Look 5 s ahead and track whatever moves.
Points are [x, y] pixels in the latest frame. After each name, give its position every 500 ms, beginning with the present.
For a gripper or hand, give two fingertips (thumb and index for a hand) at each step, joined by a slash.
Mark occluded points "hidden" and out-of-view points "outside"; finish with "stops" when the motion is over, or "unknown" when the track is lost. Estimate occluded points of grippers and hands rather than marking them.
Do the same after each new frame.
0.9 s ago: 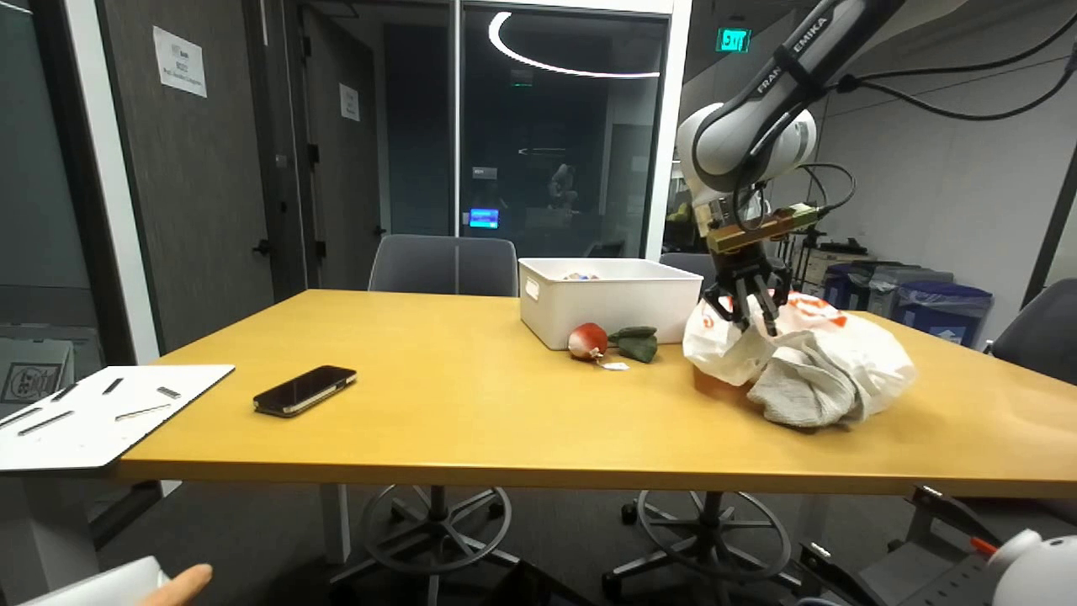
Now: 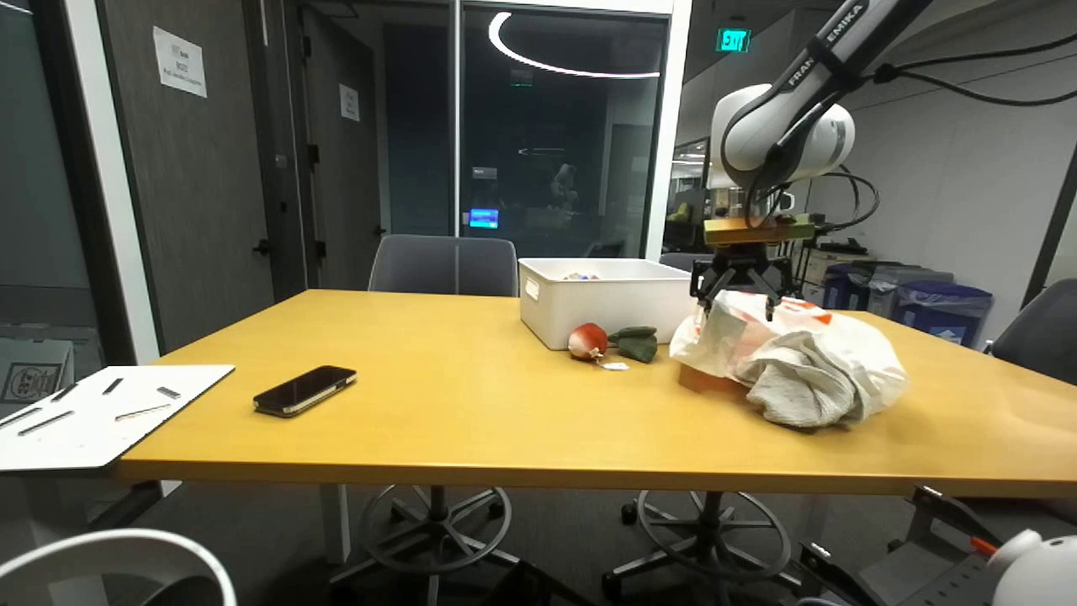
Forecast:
grey cloth: [806, 382] [806, 382] [806, 382] [806, 383] [803, 383] [795, 381] [784, 376] [771, 370] stops
gripper: [768, 321]/[712, 322] [760, 303]/[705, 292] [800, 343]/[741, 333] [818, 367]/[758, 366] [815, 373]/[770, 375] [789, 371]/[778, 372] [761, 354]/[759, 354] [734, 363]/[732, 363] [755, 364]/[754, 364] [760, 358]/[758, 358] [762, 349]/[746, 352]

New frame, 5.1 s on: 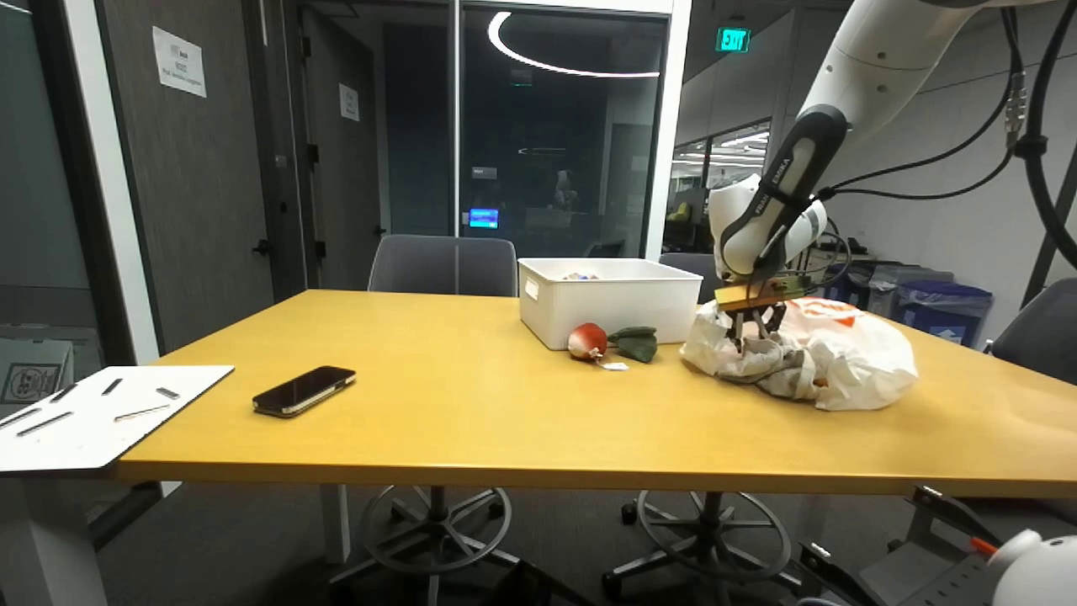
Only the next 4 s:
white and orange plastic bag: [804, 352] [803, 350] [800, 349] [803, 350] [805, 349] [801, 356] [797, 361] [794, 366] [791, 370]
grey cloth: [771, 365] [783, 370] [800, 374] [801, 385] [806, 387] [818, 401] [814, 401] stops
white VR controller: hidden [114, 569] [92, 552] [99, 589] [71, 545] hidden hidden hidden [64, 572]
human hand: outside [148, 598]/[258, 532] [89, 548]/[192, 487] [88, 584]/[181, 524] [34, 522]/[121, 465] outside outside outside outside
gripper: [762, 349]/[743, 352] [768, 345]/[720, 347] [808, 306]/[748, 316] [879, 279]/[813, 304] [894, 267]/[827, 292] [990, 219]/[921, 269] [962, 237]/[897, 284] [903, 228]/[828, 259] [830, 248]/[759, 258]

